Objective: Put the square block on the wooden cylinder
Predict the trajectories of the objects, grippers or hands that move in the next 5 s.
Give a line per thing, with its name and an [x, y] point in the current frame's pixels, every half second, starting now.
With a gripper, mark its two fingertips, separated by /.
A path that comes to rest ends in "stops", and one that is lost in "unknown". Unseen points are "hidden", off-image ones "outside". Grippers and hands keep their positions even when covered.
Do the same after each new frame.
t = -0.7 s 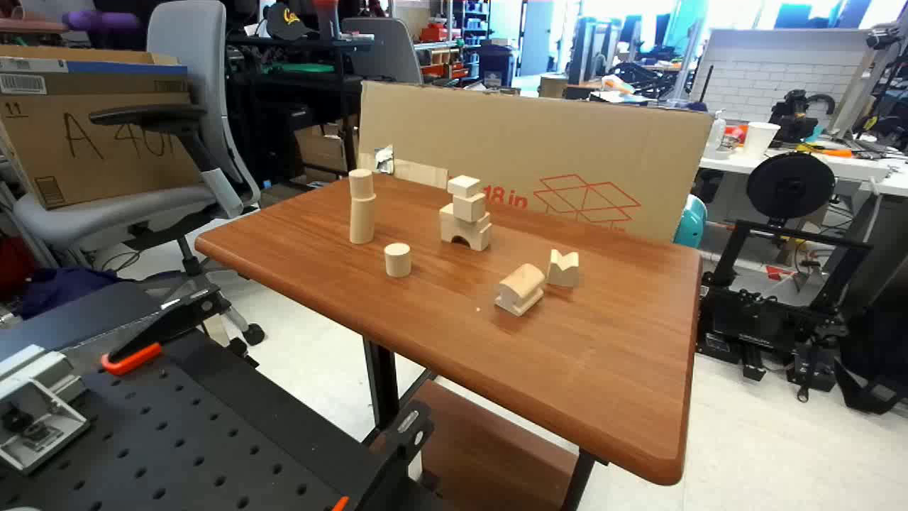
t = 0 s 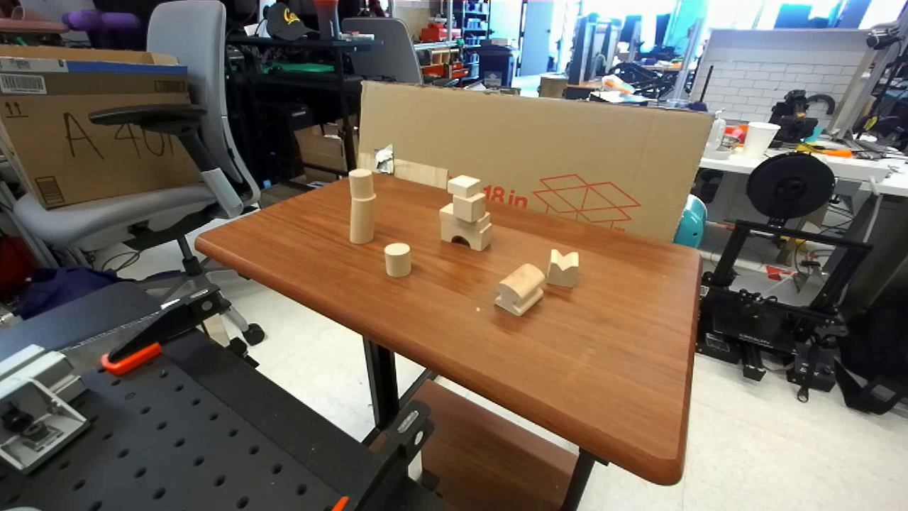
flat square wooden block: [464, 186] [464, 186] [464, 186] [464, 186] [464, 186] [464, 186] [464, 186] [464, 186] [464, 186] [462, 184] [456, 169]
gripper: outside outside [496, 74]/[403, 73] [516, 108]/[440, 102] [491, 126]/[426, 119] [499, 151]/[439, 142] [496, 174]/[438, 164] [489, 182]/[432, 172] [491, 192]/[435, 181] [475, 193]/[446, 187] [473, 177]/[451, 173]

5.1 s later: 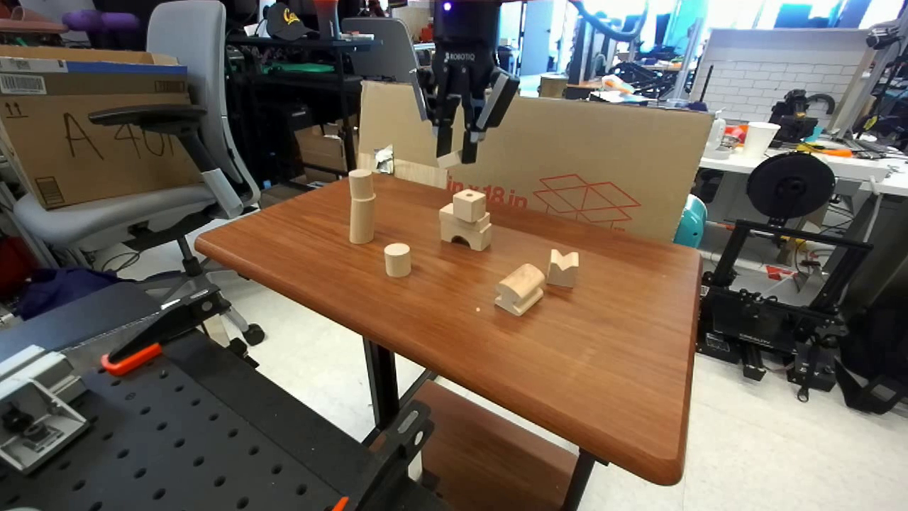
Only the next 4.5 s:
flat square wooden block: [453, 156] [417, 128] [381, 131] [363, 134] [359, 142] [358, 150] [356, 157] [358, 157] [360, 164] [362, 166]
gripper: [467, 162]/[445, 158] [433, 126]/[409, 121] [397, 142]/[374, 135] [378, 140]/[354, 133] [370, 158]/[347, 150] [373, 161]/[350, 154] [368, 166]/[346, 158] [372, 165]/[350, 158] [377, 171]/[347, 162] [399, 153]/[341, 140]

